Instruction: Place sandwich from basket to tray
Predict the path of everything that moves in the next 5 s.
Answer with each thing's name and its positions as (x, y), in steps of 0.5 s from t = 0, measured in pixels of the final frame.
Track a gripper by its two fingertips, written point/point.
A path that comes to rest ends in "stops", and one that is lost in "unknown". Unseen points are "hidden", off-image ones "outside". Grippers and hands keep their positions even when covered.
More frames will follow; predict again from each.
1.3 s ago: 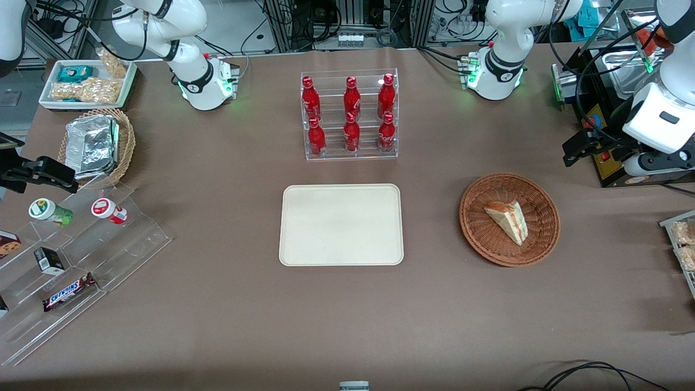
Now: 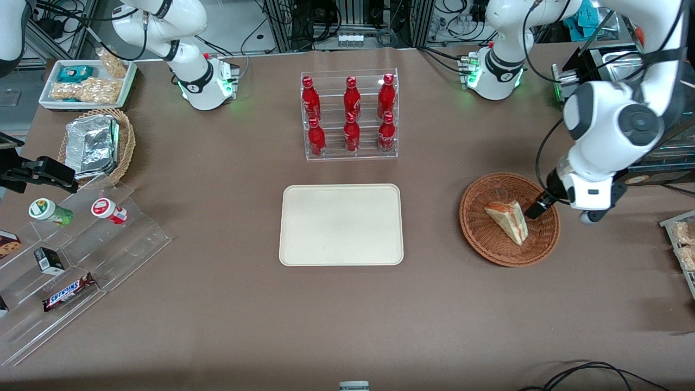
triangular sandwich: (508, 220) (508, 220) (508, 220) (508, 223) (489, 216) (422, 209) (361, 218) (345, 225) stops
gripper: (529, 215)/(549, 194) (517, 220)/(534, 199) (497, 225)/(514, 206) (499, 222)/(509, 211) (507, 205)/(512, 201) (413, 182)/(418, 182) (353, 209)/(357, 207) (330, 216)/(349, 211) (346, 218)/(375, 207) (442, 190)/(480, 176) (543, 172)/(587, 161)

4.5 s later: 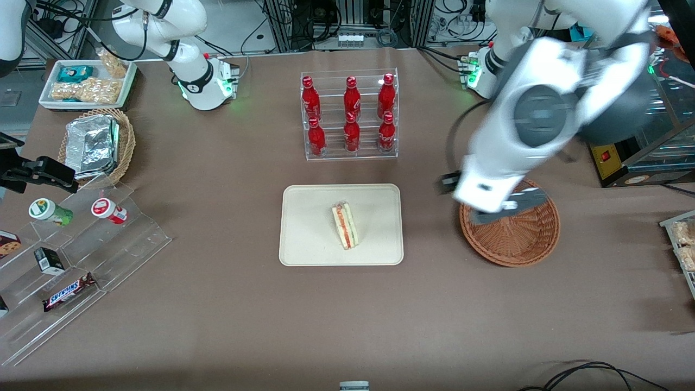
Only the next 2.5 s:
gripper: (449, 189)/(487, 175) (547, 171)/(591, 160) (578, 167)/(622, 156) (574, 146)/(616, 136) stops

